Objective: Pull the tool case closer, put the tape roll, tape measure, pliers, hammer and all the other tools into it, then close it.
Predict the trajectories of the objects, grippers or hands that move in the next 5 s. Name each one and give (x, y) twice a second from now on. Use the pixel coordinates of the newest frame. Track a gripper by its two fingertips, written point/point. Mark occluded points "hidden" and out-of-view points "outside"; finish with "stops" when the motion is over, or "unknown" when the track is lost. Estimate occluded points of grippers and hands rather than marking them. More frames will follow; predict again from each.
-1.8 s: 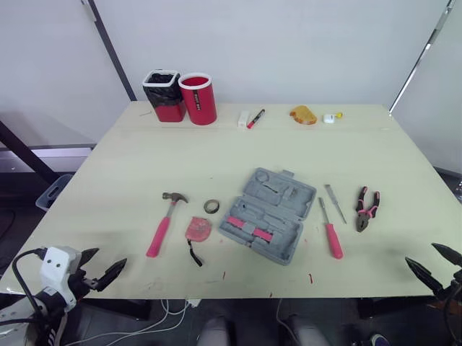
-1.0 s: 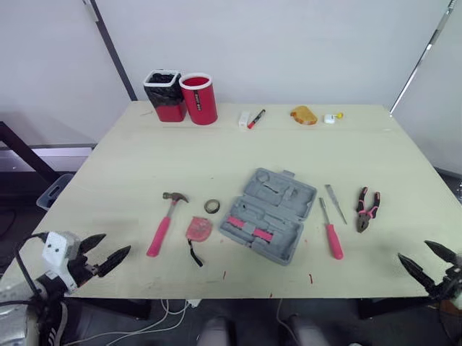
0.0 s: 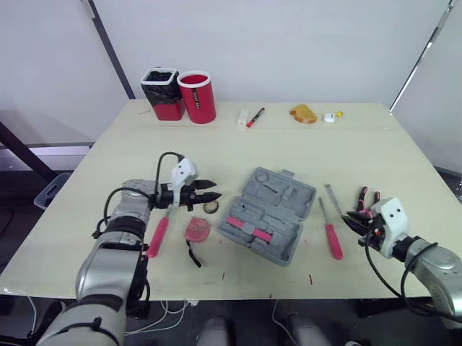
grey tool case: (268, 216) (268, 216) (268, 216) (268, 216) (269, 218) (269, 223) (266, 228) (268, 235) (269, 244) (271, 254) (268, 257)
left gripper: (217, 185)/(222, 195) (226, 191)/(229, 195) (233, 194)/(234, 197) (238, 194)/(239, 197) (242, 197)/(244, 199) (243, 204)/(244, 206) (239, 211)/(240, 213) (240, 218)/(241, 220) (237, 231)/(238, 233) (235, 244)/(235, 246) (232, 245)/(232, 247)
right gripper: (346, 213)/(341, 216) (331, 216)/(329, 218) (316, 220)/(315, 222) (307, 221)/(306, 223) (305, 221)/(304, 223) (305, 223)/(304, 225) (302, 227)/(302, 228) (305, 234)/(305, 236) (304, 239)/(304, 241) (303, 244)/(303, 247) (302, 248)/(302, 250)

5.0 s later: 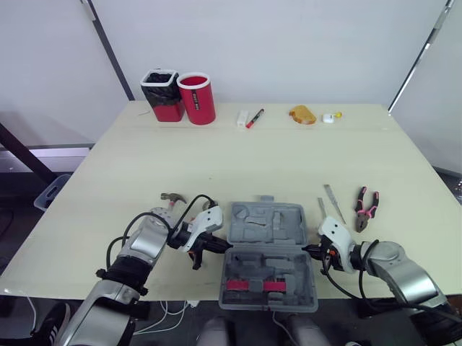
grey tool case: (268, 257) (267, 259) (267, 262) (268, 266) stops
left gripper: (232, 245)/(232, 247) (232, 247)/(232, 249) (231, 251)/(231, 253) (231, 254)/(231, 257) (231, 255)/(231, 257) (230, 256)/(230, 258) (230, 256)/(230, 258) (230, 256)/(230, 258) (230, 256)/(230, 258) (227, 257)/(227, 259) (212, 255)/(212, 258)
right gripper: (302, 248)/(302, 250) (301, 250)/(301, 252) (301, 253)/(301, 255) (302, 256)/(302, 258) (302, 257)/(302, 259) (302, 257)/(302, 259) (302, 257)/(302, 259) (301, 256)/(301, 258) (301, 256)/(301, 258) (305, 256)/(305, 258) (318, 253)/(318, 255)

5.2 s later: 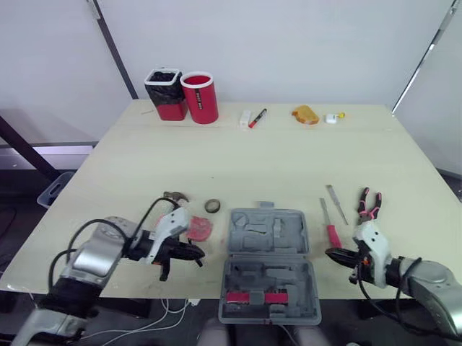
black tape roll: (212, 206) (212, 206) (212, 206) (212, 206) (212, 206) (212, 206) (212, 206) (212, 206) (212, 206) (212, 204) (236, 211)
left gripper: (204, 253)/(204, 256) (156, 247)/(160, 251) (116, 248)/(128, 260) (125, 229)/(140, 251) (167, 196)/(169, 226) (196, 192)/(197, 215) (205, 198)/(204, 215) (210, 204)/(206, 217) (214, 208)/(208, 217) (214, 204)/(210, 212) (238, 211)/(234, 220)
right gripper: (325, 250)/(325, 252) (384, 246)/(379, 250) (414, 254)/(399, 266) (402, 235)/(381, 256) (348, 208)/(334, 238) (328, 198)/(316, 230) (327, 198)/(315, 230) (327, 198)/(315, 230) (327, 199)/(316, 231) (326, 202)/(316, 234) (329, 214)/(322, 249)

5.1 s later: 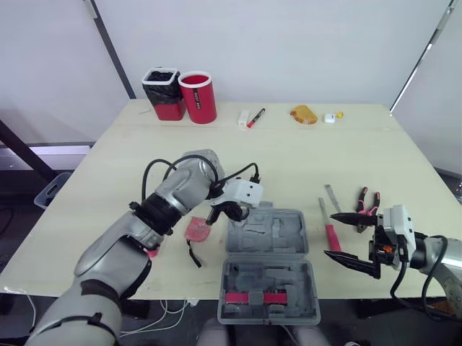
left gripper: (243, 213)/(239, 221) (243, 215)/(239, 224) (243, 218)/(239, 226) (243, 219)/(239, 229) (244, 214)/(237, 230) (245, 208)/(236, 232) (247, 209)/(242, 227) (250, 210)/(247, 221) (251, 211)/(251, 217) (248, 211)/(249, 216) (246, 211)/(246, 216)
right gripper: (329, 216)/(323, 252) (329, 215)/(322, 250) (329, 213)/(321, 248) (329, 212)/(320, 246) (330, 211)/(320, 245) (330, 210)/(320, 244) (330, 208)/(319, 242) (329, 207)/(319, 240) (329, 206)/(318, 238) stops

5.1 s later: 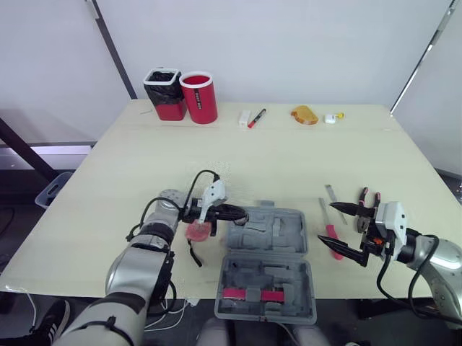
left gripper: (245, 211)/(245, 216) (184, 226)/(194, 235) (123, 240)/(142, 254) (129, 242)/(149, 258) (152, 241)/(173, 257) (172, 240)/(197, 252) (180, 241)/(205, 245) (189, 241)/(193, 243) (188, 245)/(192, 247) (186, 249)/(190, 250) (184, 255)/(189, 256)
right gripper: (329, 204)/(317, 236) (372, 224)/(353, 249) (414, 244)/(388, 261) (402, 243)/(380, 265) (376, 235)/(360, 264) (354, 223)/(345, 260) (348, 224)/(340, 260) (346, 225)/(337, 261) (342, 226)/(335, 264) (339, 228)/(333, 267) (335, 230)/(331, 270)

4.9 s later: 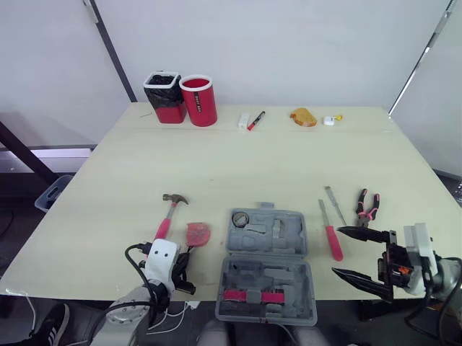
pink tape measure: (198, 235) (193, 247) (189, 257) (189, 257) (189, 257) (190, 258) (193, 256) (210, 235) (258, 210) (275, 210) (286, 210)
left gripper: (185, 252)/(189, 253) (182, 266)/(187, 267) (178, 273)/(186, 277) (168, 248)/(189, 272) (181, 236)/(192, 263) (190, 244)/(194, 274) (192, 242)/(197, 270) (210, 220)/(212, 249) (260, 194)/(258, 226) (279, 195)/(275, 226) (291, 196)/(285, 226)
right gripper: (336, 229)/(331, 269) (330, 232)/(328, 275) (325, 234)/(325, 280) (323, 231)/(322, 275) (322, 225)/(318, 267) (320, 222)/(316, 263) (320, 220)/(315, 261) (316, 215)/(311, 253) (309, 204)/(299, 224) (295, 208)/(291, 218) (287, 211)/(286, 214)

